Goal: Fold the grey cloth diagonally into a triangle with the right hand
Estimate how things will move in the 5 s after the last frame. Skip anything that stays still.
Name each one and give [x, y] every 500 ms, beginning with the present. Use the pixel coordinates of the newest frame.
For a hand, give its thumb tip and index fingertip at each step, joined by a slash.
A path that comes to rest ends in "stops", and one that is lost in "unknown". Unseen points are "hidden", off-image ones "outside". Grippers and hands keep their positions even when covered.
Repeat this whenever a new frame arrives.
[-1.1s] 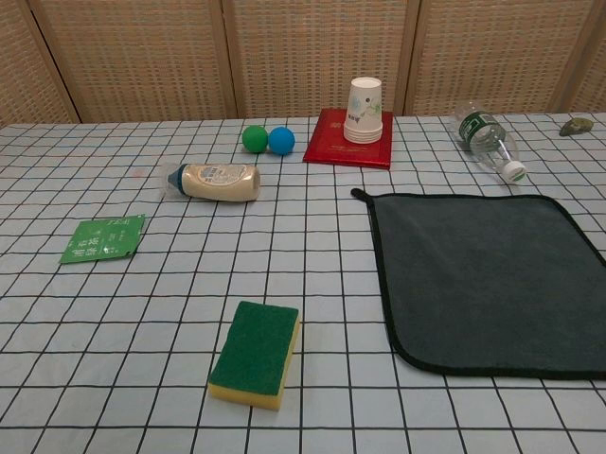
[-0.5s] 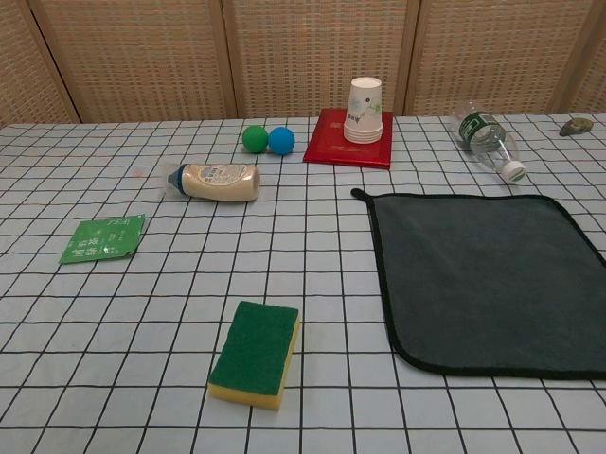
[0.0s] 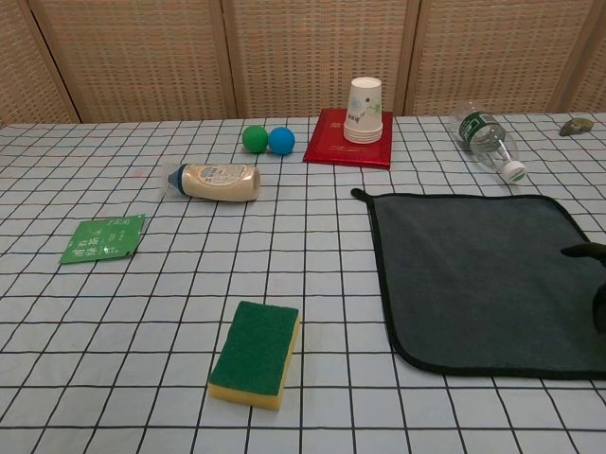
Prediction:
grey and yellow cloth: [496, 282] [496, 282] [496, 282] [495, 281] [495, 281] [492, 279] [477, 271] [459, 262] [449, 253] [445, 247] [442, 244]
right robot hand: [604, 348]/[600, 330] [604, 357]/[600, 340] [604, 351]/[604, 339] [604, 346]/[604, 338] [604, 339]/[604, 332] [604, 317]/[604, 310] [554, 254]/[547, 249] [475, 214]/[468, 209] [433, 197]/[427, 194] [406, 195]/[401, 192] [394, 196]/[389, 193]

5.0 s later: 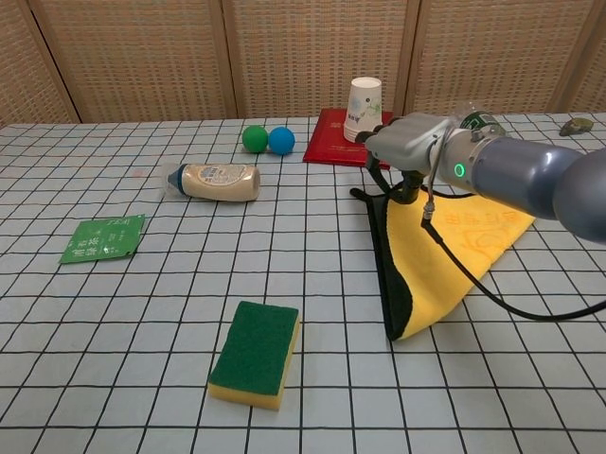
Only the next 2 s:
right robot hand: [394, 196]/[389, 193] [386, 198]/[382, 195] [396, 185]/[346, 117] [425, 156]/[374, 77] outside

